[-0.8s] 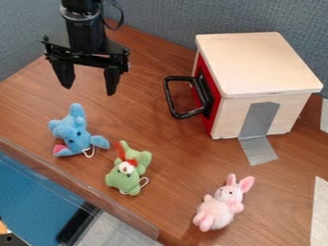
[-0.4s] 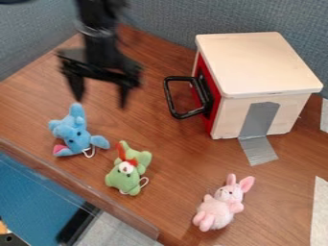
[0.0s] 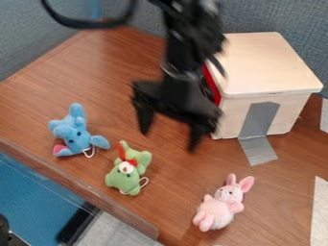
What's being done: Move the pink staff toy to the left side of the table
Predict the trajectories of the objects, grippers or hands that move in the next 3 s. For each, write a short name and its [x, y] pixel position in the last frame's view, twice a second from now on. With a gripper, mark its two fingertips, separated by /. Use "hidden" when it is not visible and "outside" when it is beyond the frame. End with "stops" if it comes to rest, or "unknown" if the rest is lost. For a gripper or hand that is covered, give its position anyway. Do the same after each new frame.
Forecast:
pink plush bunny: [222, 203] [222, 203] [221, 203] [210, 171] [158, 109] [103, 57] [80, 53]
black robot gripper: [144, 135]/[191, 152] [182, 193]/[226, 217] [190, 213]/[227, 234] [186, 182]/[210, 196] [140, 124]/[159, 133] [88, 75]/[104, 82] [66, 69]/[82, 75]

